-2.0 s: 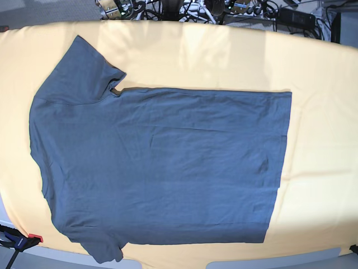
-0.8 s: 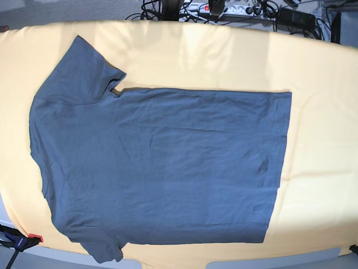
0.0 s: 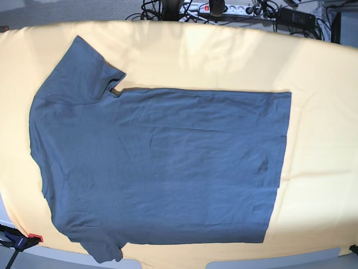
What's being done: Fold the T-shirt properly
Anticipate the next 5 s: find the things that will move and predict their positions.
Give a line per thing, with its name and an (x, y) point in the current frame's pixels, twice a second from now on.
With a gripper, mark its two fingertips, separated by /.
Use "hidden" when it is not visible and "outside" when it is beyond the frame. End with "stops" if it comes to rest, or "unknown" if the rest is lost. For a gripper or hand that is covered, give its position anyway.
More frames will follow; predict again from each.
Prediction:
blue T-shirt: (152, 158) (152, 158) (152, 158) (152, 158) (152, 158) (152, 158) (152, 158) (151, 158) (151, 155) (150, 139) (149, 120)
robot's left gripper: outside (275, 24)/(274, 23) (279, 76)/(279, 76) (297, 105)/(290, 84) (282, 114)/(280, 94) (277, 105)/(276, 104) (278, 110)/(278, 108) (278, 110)/(278, 108) (281, 120)/(280, 118) (285, 94)/(286, 92) (291, 64)/(291, 62)
robot's right gripper: outside (66, 13)/(65, 13) (64, 72)/(63, 73) (70, 81)/(70, 81) (70, 80)/(69, 81) (74, 62)/(56, 78) (68, 80)/(51, 94) (62, 84)/(61, 85) (54, 85)/(53, 86) (45, 60)/(44, 61) (39, 35)/(38, 36)

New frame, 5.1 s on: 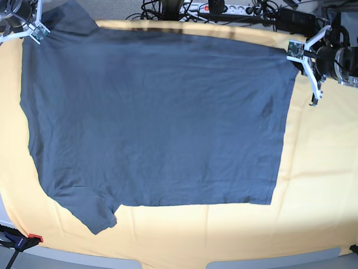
blue T-shirt: (149, 117) (149, 124) (149, 137) (150, 143) (150, 148) stops
robot's left gripper: (289, 57)/(290, 55) (284, 81)/(285, 79) (273, 117)/(273, 116) (276, 129)/(276, 127) (274, 149)/(273, 147) (268, 141)/(268, 139) (280, 158)/(275, 131) (279, 112)/(279, 86) (280, 114)/(281, 90) (275, 121)/(274, 107) (271, 123)/(271, 122)
robot's right gripper: (39, 31)/(38, 32) (39, 64)/(38, 65) (36, 106)/(35, 107) (54, 124)/(53, 125) (51, 137)/(50, 137) (45, 149)/(44, 150) (58, 136)/(43, 152) (74, 89)/(61, 105) stops

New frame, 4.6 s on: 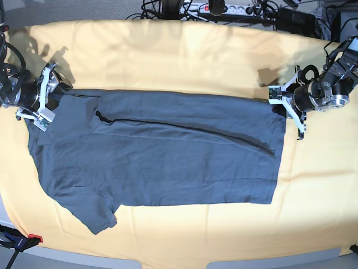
blue T-shirt: (151, 150) (151, 150) (150, 150) (150, 150) (150, 150) (150, 150) (152, 146) (156, 135) (158, 122) (158, 114) (156, 112)
robot's left gripper: (274, 116)/(274, 111) (272, 123)/(272, 122) (277, 123)/(276, 121) (277, 123)/(277, 121) (279, 123)/(279, 121) (279, 123)/(279, 122) (281, 109)/(282, 107) (292, 96)/(292, 94) (298, 90)/(298, 88) (289, 69)/(289, 68) (300, 78)/(300, 76)
robot's right gripper: (74, 90)/(61, 106) (72, 90)/(59, 106) (49, 88)/(37, 106) (34, 100)/(23, 113) (34, 91)/(24, 105) (30, 102)/(28, 104) (26, 97)/(25, 99) (26, 81)/(26, 82) (21, 73)/(20, 74) (33, 60)/(32, 61) (25, 63)/(25, 64)

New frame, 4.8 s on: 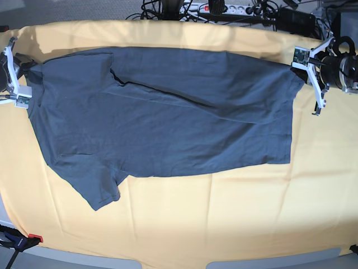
blue T-shirt: (157, 113) (156, 112) (156, 110) (155, 106) (155, 93) (155, 81) (155, 76) (155, 79) stops
robot's left gripper: (291, 71)/(292, 70) (301, 79)/(301, 78) (292, 74)/(292, 72) (293, 72)/(293, 71) (292, 52)/(293, 51) (291, 26)/(291, 24) (291, 27)/(294, 15) (289, 54)/(293, 36) (334, 151)/(328, 134) (319, 135)/(311, 131) (290, 128)/(284, 126)
robot's right gripper: (30, 61)/(29, 62) (17, 67)/(16, 68) (20, 65)/(20, 66) (24, 44)/(23, 46) (34, 7)/(33, 8) (26, 14)/(25, 16) (26, 0)/(25, 8) (34, 4)/(32, 22) (12, 98)/(3, 116) outside outside

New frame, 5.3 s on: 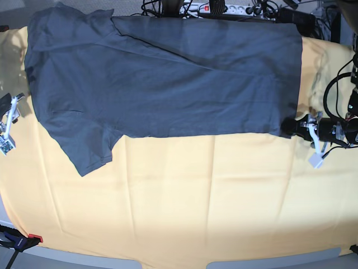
blue T-shirt: (155, 79) (155, 79) (155, 79) (155, 79) (157, 92) (159, 106) (158, 110) (158, 113) (157, 115) (157, 107) (156, 100)
robot's left gripper: (283, 128)/(282, 128) (277, 129)/(276, 129) (277, 129)/(276, 129) (277, 129)/(276, 129) (281, 150)/(281, 150) (289, 169)/(289, 169) (285, 188)/(285, 187) (286, 176)/(286, 176) (277, 169)/(277, 169) (288, 140)/(287, 140) (305, 139)/(305, 138)
robot's right gripper: (18, 121)/(4, 130) (45, 153)/(27, 160) (78, 167)/(66, 164) (87, 159)/(83, 159) (78, 185)/(77, 185) (68, 211)/(67, 211) (76, 219)/(75, 219) (69, 196)/(68, 197) (54, 186)/(53, 187) (50, 168)/(49, 169) (48, 152)/(47, 153)

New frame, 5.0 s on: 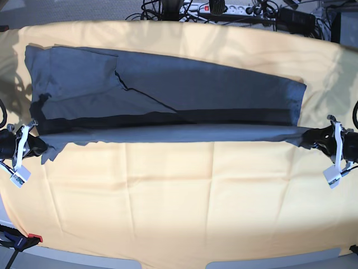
blue T-shirt: (156, 100) (151, 96) (148, 93) (148, 92) (148, 92) (151, 96) (151, 95) (149, 94) (149, 94) (171, 101) (180, 104)
robot's left gripper: (305, 139)/(305, 138) (295, 94)/(294, 93) (298, 87)/(297, 83) (302, 94)/(296, 76) (331, 155)/(318, 139) outside/(354, 150) (342, 105)/(332, 105) (312, 104)/(305, 105) (275, 107)/(270, 106) (302, 127)/(301, 126) (315, 132)/(315, 132)
robot's right gripper: (48, 152)/(47, 153) (47, 146)/(46, 147) (51, 134)/(50, 135) (63, 138)/(53, 151) (79, 105)/(77, 106) (80, 107)/(80, 107) (87, 112)/(81, 116) (16, 180)/(10, 182) (9, 182)/(3, 184) (24, 173)/(19, 176) (71, 143)/(71, 144)

